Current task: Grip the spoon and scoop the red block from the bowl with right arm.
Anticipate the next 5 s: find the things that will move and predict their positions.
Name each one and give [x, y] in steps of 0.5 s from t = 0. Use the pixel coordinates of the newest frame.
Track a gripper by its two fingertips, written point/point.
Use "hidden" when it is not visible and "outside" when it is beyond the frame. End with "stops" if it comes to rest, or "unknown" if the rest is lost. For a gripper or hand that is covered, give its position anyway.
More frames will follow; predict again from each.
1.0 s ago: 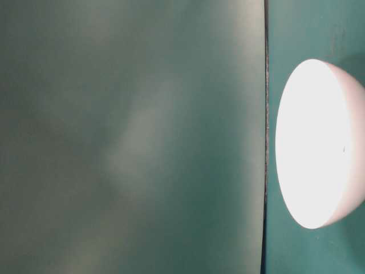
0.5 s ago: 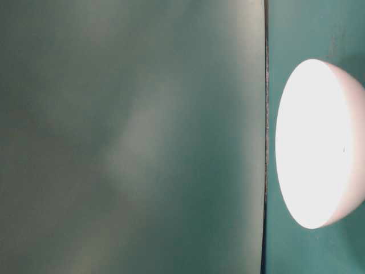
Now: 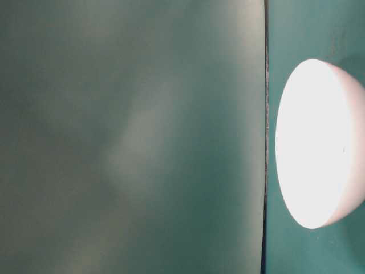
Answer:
red plastic spoon: hidden hidden hidden hidden hidden hidden hidden [297, 52] [243, 90] [292, 86] [316, 92]
robot's right gripper: outside outside outside outside outside outside outside outside [187, 27]/[200, 33] [252, 61]/[252, 62] [278, 55]/[273, 56]

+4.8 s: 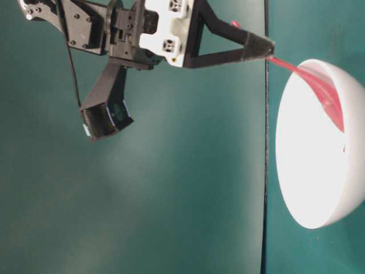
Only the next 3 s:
red plastic spoon: [314, 84] [320, 104] [321, 123] [313, 142] [311, 146] [278, 125] [226, 111]
red block: [352, 150] [351, 165] [347, 184] [334, 195] [326, 191] [285, 167] [225, 148]
robot's right gripper: [270, 55]/[266, 56] [283, 70]/[277, 70] [283, 95]/[277, 93] [281, 113]/[275, 110] [277, 124]/[272, 119] [272, 78]/[266, 78] [151, 58]/[160, 62]

